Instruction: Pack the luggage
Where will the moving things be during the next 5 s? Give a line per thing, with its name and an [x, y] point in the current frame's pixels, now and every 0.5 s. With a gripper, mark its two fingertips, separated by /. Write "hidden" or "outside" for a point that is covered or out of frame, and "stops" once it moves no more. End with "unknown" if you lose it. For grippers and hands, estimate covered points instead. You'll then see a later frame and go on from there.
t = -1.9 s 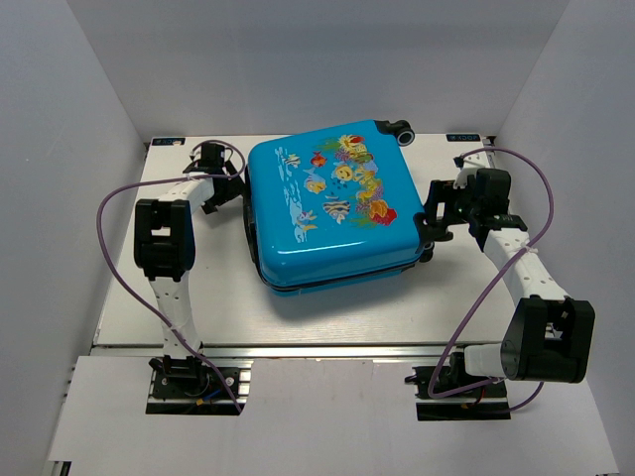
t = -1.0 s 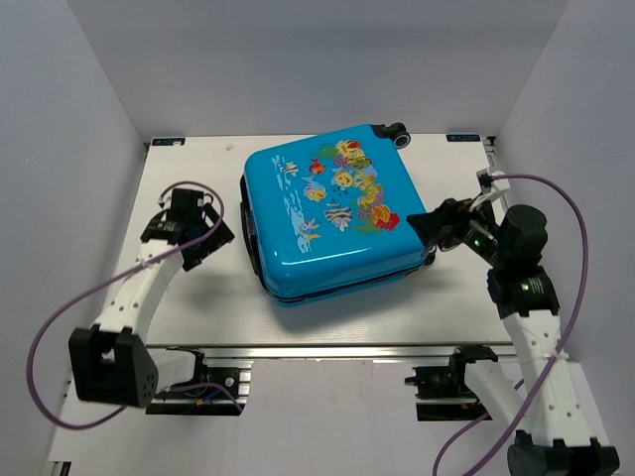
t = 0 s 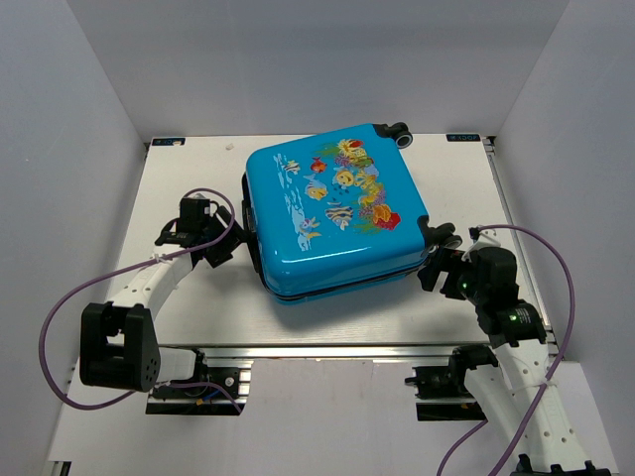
blue suitcase with fish pictures: [335, 211] [334, 204] [333, 198] [331, 193] [330, 192] [330, 192] [330, 192] [330, 192] [333, 195] [338, 200] [343, 204]
robot's left gripper: [233, 255]/[251, 239] [256, 209]/[256, 209] [252, 192]/[252, 192] [247, 189]/[247, 189] [221, 226]/[237, 217] [209, 212]/[235, 197] [224, 194]/[248, 181] [234, 185]/[255, 174] [238, 190]/[255, 182] [236, 204]/[255, 197] [232, 221]/[258, 212]
robot's right gripper: [419, 273]/[448, 278] [417, 273]/[447, 279] [406, 267]/[433, 267] [394, 263]/[413, 260] [408, 250]/[436, 252] [405, 245]/[439, 242] [384, 243]/[415, 233] [381, 241]/[412, 231] [382, 240]/[413, 231] [385, 239]/[416, 230] [388, 240]/[419, 230]

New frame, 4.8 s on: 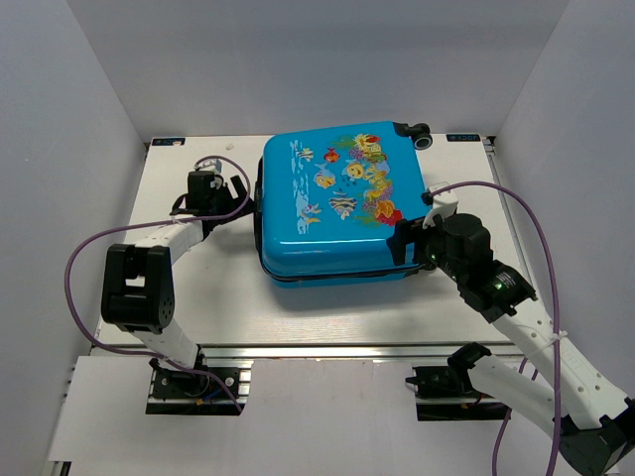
blue suitcase with fish pictures: [342, 203] [345, 205] [352, 204] [356, 202] [357, 201] [359, 195] [360, 189] [357, 187] [356, 187] stops
robot's left gripper: [231, 215]/[256, 207] [240, 221]/[261, 212] [263, 207]/[265, 207] [265, 203]/[266, 203] [269, 197]/[270, 197] [269, 197]/[270, 196] [268, 193]/[269, 193] [265, 185]/[266, 184] [263, 182]/[264, 182] stops
robot's right gripper: [387, 240]/[418, 230] [389, 242]/[421, 233] [396, 258]/[427, 251] [407, 268]/[437, 265] [435, 268]/[464, 282] [399, 252]/[431, 251] [399, 248]/[431, 246] [435, 243]/[472, 247] [430, 250]/[466, 244] [440, 250]/[465, 246] [435, 207]/[435, 207]

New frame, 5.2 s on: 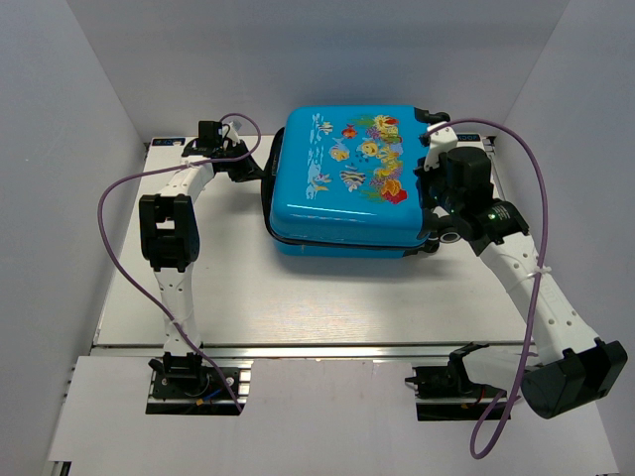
blue suitcase with fish pictures: [352, 181] [352, 181] [351, 180] [349, 177] [338, 170] [321, 162] [311, 158] stops
robot's left gripper: [261, 178]/[262, 177] [261, 177]/[262, 176] [260, 177]/[261, 176] [259, 176]/[260, 175] [252, 170]/[253, 169] [232, 161]/[233, 161] stops
robot's right gripper: [418, 183]/[418, 183] [438, 222]/[475, 221] [432, 238]/[465, 235] [434, 235]/[456, 233] [425, 215]/[445, 208] [393, 205]/[410, 196] [399, 165]/[399, 165] [390, 160]/[421, 155] [412, 187]/[438, 196] [398, 233]/[419, 231] [378, 217]/[397, 203]

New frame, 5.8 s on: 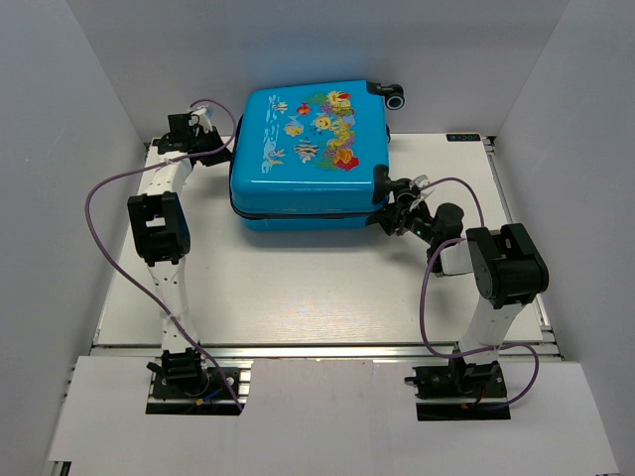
robot's right gripper: [374, 211]/[384, 204] [413, 193]/[413, 193] [407, 196]/[407, 196] [380, 211]/[386, 207] [368, 228]/[372, 223] [365, 239]/[370, 233] [353, 238]/[358, 232] [353, 237]/[353, 237] [380, 211]/[380, 211] [390, 170]/[390, 170] [393, 140]/[393, 140]

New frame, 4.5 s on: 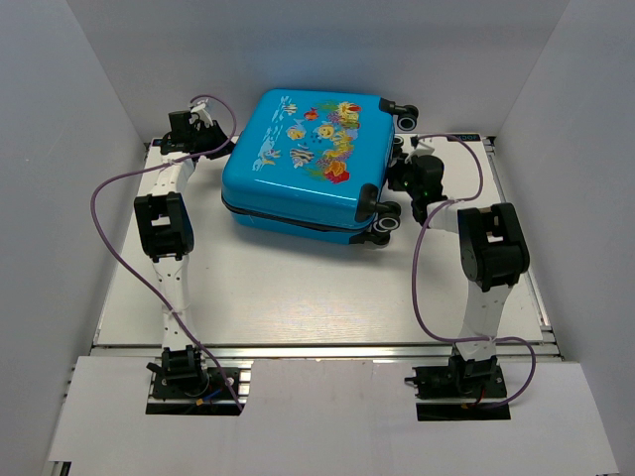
blue suitcase with fish pictures: [313, 166] [313, 166] [315, 167] [322, 188] [326, 206] [322, 210] stops
robot's left gripper: [235, 151]/[236, 151] [235, 151]/[236, 151] [237, 151]/[238, 151] [256, 151]/[257, 151] [247, 159]/[270, 155] [202, 130]/[231, 119] [234, 170]/[263, 157] [309, 280]/[342, 270] [340, 308]/[379, 302] [331, 311]/[365, 300] [326, 306]/[351, 291]
robot's right gripper: [390, 170]/[390, 170] [393, 140]/[393, 140] [395, 140]/[395, 140] [402, 191]/[402, 191] [408, 232]/[408, 232] [407, 237]/[407, 237] [409, 236]/[409, 236] [410, 236]/[410, 236] [413, 237]/[413, 237] [413, 240]/[413, 240] [417, 241]/[417, 241]

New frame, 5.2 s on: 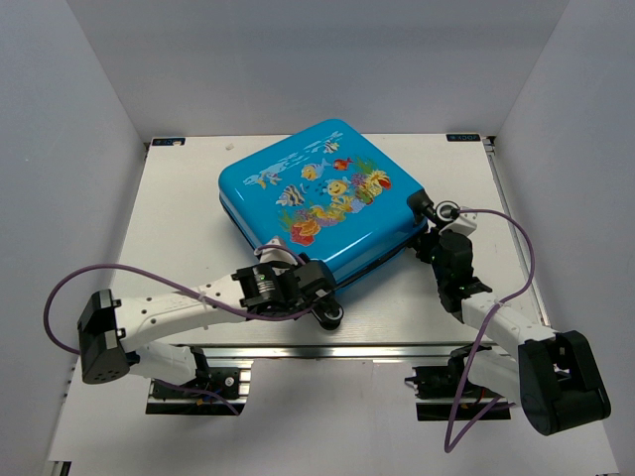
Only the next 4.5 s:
blue suitcase with fish pictures: [320, 212] [313, 204] [309, 198] [302, 188] [281, 182] [273, 188] [284, 197] [284, 202] [282, 206] [279, 200]
robot's left gripper: [308, 301]/[327, 286] [305, 290]/[322, 273] [298, 283]/[314, 268] [297, 269]/[313, 255] [278, 262]/[292, 247] [240, 272]/[271, 252] [231, 239]/[263, 217] [219, 227]/[249, 208] [219, 169]/[248, 154] [247, 145]/[277, 135]
robot's right gripper: [426, 236]/[426, 236] [420, 217]/[420, 217] [416, 206]/[416, 206] [406, 178]/[406, 178] [355, 145]/[355, 145] [368, 178]/[368, 178] [393, 223]/[393, 223] [374, 253]/[374, 253] [358, 258]/[358, 258] [345, 255]/[345, 255]

